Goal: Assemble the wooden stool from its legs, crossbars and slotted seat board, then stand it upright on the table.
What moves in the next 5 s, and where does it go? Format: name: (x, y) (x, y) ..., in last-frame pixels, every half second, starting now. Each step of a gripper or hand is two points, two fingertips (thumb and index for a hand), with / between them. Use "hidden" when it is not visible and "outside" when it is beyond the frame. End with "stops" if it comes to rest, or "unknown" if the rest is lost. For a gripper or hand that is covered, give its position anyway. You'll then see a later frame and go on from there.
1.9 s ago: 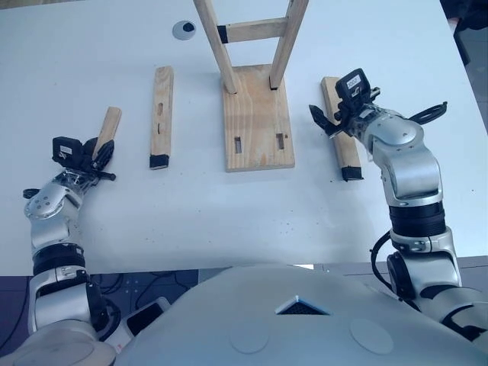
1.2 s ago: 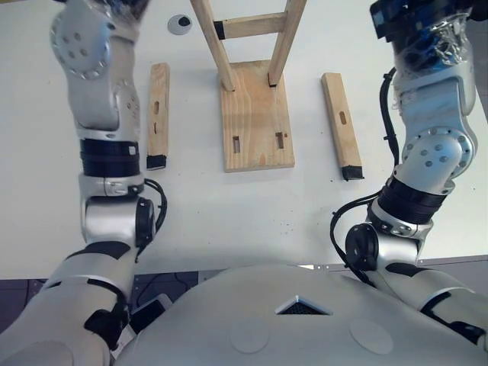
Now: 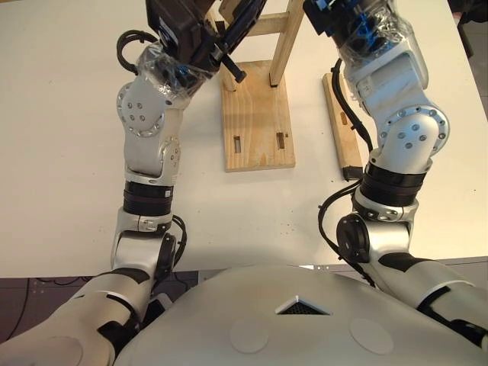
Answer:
short wooden crossbar: (238, 2) (284, 33) (330, 63) (366, 88) (363, 90) (360, 89) (367, 89) (374, 90) (377, 90) hidden hidden
wooden leg with taped end: (342, 127) (340, 127) (339, 127) (338, 127) (339, 127) (338, 123) (344, 123) (349, 122) (353, 122) (400, 38) (403, 6)
left gripper: (233, 0)/(267, 0) (201, 20)/(233, 19) (170, 40)/(198, 37) (145, 56)/(170, 52) (142, 55)/(167, 51) (136, 45)/(162, 40) (135, 49)/(161, 44) (134, 54)/(160, 48) (132, 58)/(159, 51) (160, 69)/(181, 61) (268, 44)/(283, 59)
right gripper: outside outside outside (368, 66)/(384, 70) (364, 68)/(379, 72) (358, 73)/(374, 76) (349, 98)/(371, 99) (340, 124)/(368, 122) (336, 145)/(365, 141) (387, 63)/(417, 61) (397, 34)/(415, 15)

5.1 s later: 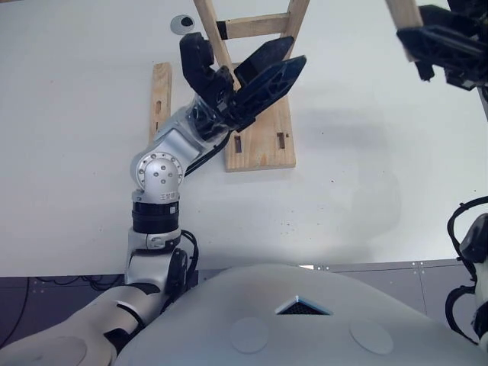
short wooden crossbar: hidden hidden hidden (335, 16) (270, 51) (259, 77) (259, 89) (266, 102) (271, 111) (269, 105) (268, 101)
wooden leg with taped end: (400, 4) (365, 19) (331, 35) (283, 49) (202, 63) (198, 83) (197, 88) (207, 99) (213, 108) (211, 103) (209, 99)
left gripper: (294, 37)/(307, 57) (300, 30)/(311, 47) (306, 22)/(316, 38) (294, 23)/(302, 39) (222, 58)/(231, 82) (217, 79)/(225, 103) (218, 86)/(224, 111) (227, 96)/(232, 123) (229, 109)/(235, 136) (222, 111)/(228, 137) (207, 124)/(215, 153)
right gripper: (396, 32)/(412, 9) (375, 55)/(385, 33) (353, 79)/(357, 56) (335, 104)/(336, 81) (331, 129)/(339, 109) (327, 133)/(336, 115) (322, 135)/(332, 118) (317, 138)/(327, 121) (313, 143)/(324, 127) (312, 146)/(323, 131) (310, 147)/(322, 133)

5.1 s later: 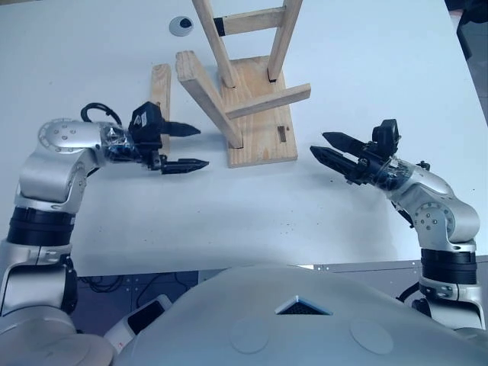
wooden leg with taped end: (161, 117) (161, 117) (161, 117) (161, 116) hidden (183, 2) (213, 7) (263, 15) (268, 17) (315, 42) (319, 57)
left gripper: (201, 131)/(210, 162) (143, 84)/(173, 98) (144, 108)/(173, 110) (150, 116)/(170, 119) outside outside outside (246, 0)/(252, 0) (249, 0)/(258, 0) (188, 0)/(199, 16) (183, 0)/(195, 12)
right gripper: (310, 147)/(322, 133) (316, 153)/(329, 140) (313, 149)/(326, 138) (319, 141)/(333, 131) (358, 71)/(370, 63) outside outside outside outside (310, 2)/(324, 0) (303, 45)/(311, 37)
gloved human hand: outside (457, 34)/(461, 42) (463, 50)/(467, 61) (460, 42)/(465, 52) (458, 33)/(463, 44) outside outside outside outside outside outside

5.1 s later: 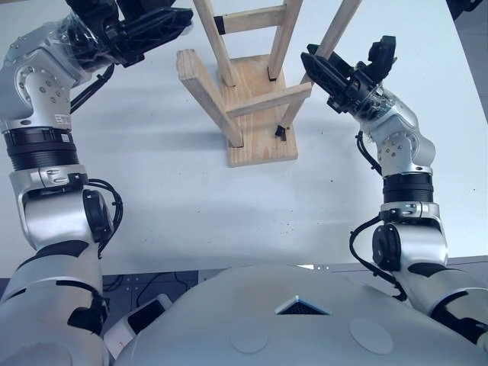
short wooden crossbar: (268, 101) (268, 101) (267, 96) (272, 95) (273, 91) (271, 88) (271, 88) (271, 85) (270, 82) (265, 82) (262, 86)
wooden leg with taped end: (209, 99) (209, 99) (207, 94) (214, 96) (215, 91) (213, 87) (213, 86) (215, 83) (216, 78) stops
wooden leg with taped end: (320, 59) (342, 74) (336, 82) (331, 73) (330, 69) (330, 68) (330, 68) (328, 67) (324, 66) (318, 65) (315, 68)
slotted wooden seat board: (258, 111) (258, 111) (257, 108) (259, 104) (260, 100) (259, 97) (259, 96) (260, 93) stops
H-shaped wooden leg frame: (249, 24) (249, 24) (247, 18) (248, 14) (250, 11) (251, 8) (251, 8) (254, 6) (259, 3) (262, 3) (264, 5)
left gripper: (181, 0)/(194, 11) (187, 8)/(197, 30) (193, 19)/(203, 43) (201, 18)/(211, 47) (248, 4)/(257, 9) (291, 43)/(298, 68) (287, 60)/(286, 93) (288, 67)/(288, 92) (287, 68)/(287, 89) (284, 69)/(284, 90) (270, 65)/(272, 84)
right gripper: (301, 53)/(308, 45) (311, 89)/(314, 70) (303, 111)/(308, 80) (300, 104)/(299, 76) (298, 100)/(298, 73) (297, 98)/(297, 71) (297, 97)/(297, 70) (296, 95)/(297, 69) (293, 93)/(295, 68) (289, 94)/(290, 69) (286, 101)/(286, 76)

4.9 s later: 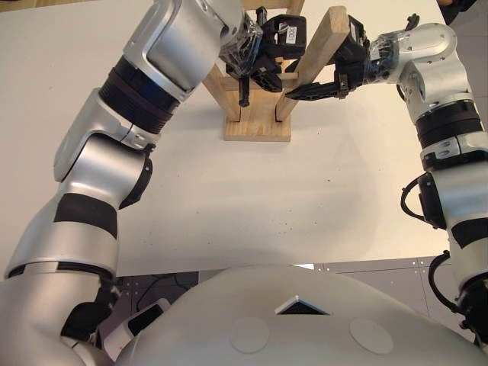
short wooden crossbar: (261, 82) (267, 101) (273, 121) (288, 113) (305, 99) (319, 87) (320, 86) (324, 83) (328, 84) (322, 62) (317, 42)
wooden leg with taped end: (213, 74) (214, 92) (216, 110) (240, 117) (271, 120) (296, 124) (299, 123) (316, 122) (341, 109) (335, 64) (325, 49)
wooden leg with taped end: (313, 64) (322, 84) (332, 105) (338, 88) (343, 63) (348, 42) (347, 42) (343, 45) (334, 52) (308, 69) (300, 103)
slotted wooden seat board: (260, 88) (263, 103) (266, 118) (265, 120) (263, 118) (262, 117) (262, 118) (263, 120) (264, 135) (265, 149) (262, 138)
H-shaped wooden leg frame: (264, 2) (267, 16) (269, 30) (253, 38) (232, 45) (216, 50) (216, 51) (217, 57) (213, 69) (206, 68) (217, 65)
left gripper: (281, 70)/(282, 91) (225, 43)/(229, 56) (168, 16)/(177, 22) (190, 52)/(198, 60) (232, 105)/(239, 116) (241, 148)/(247, 163) (192, 101)/(206, 130) (212, 106)/(224, 133) (221, 125)/(230, 144) (219, 120)/(227, 128) (216, 93)/(223, 96)
right gripper: (285, 95)/(285, 70) (291, 123)/(291, 100) (296, 150)/(298, 130) (297, 152)/(305, 125) (297, 147)/(312, 112) (298, 149)/(318, 111) (285, 160)/(305, 128) (281, 151)/(295, 130) (289, 147)/(294, 135) (298, 122)/(298, 121) (295, 108)/(300, 112)

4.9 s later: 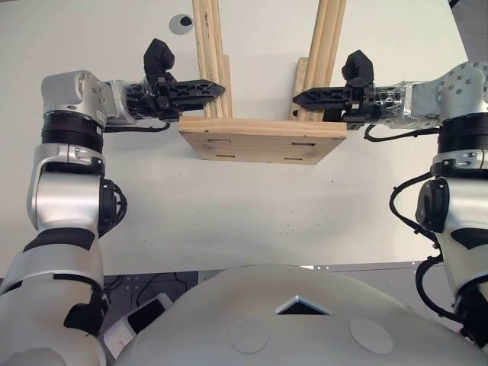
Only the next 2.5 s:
short wooden crossbar: (316, 42) (317, 41) (318, 40) (318, 40) (323, 34) hidden
wooden leg with taped end: (325, 50) (325, 48) (326, 47) (326, 47) (328, 24) hidden
wooden leg with taped end: (300, 103) (301, 102) (301, 101) (301, 101) (309, 88) (307, 11)
slotted wooden seat board: (262, 139) (263, 137) (264, 135) (264, 135) (270, 95) hidden
H-shaped wooden leg frame: (217, 65) (218, 64) (219, 63) (219, 63) (213, 46) (211, 11)
left gripper: (220, 90)/(226, 89) (200, 105)/(211, 124) (188, 113)/(204, 147) (206, 136)/(216, 156) (197, 114)/(206, 133) outside
right gripper: (293, 99)/(296, 109) (305, 142)/(316, 126) (312, 171)/(332, 133) (308, 162)/(322, 143) (326, 134)/(336, 117) outside

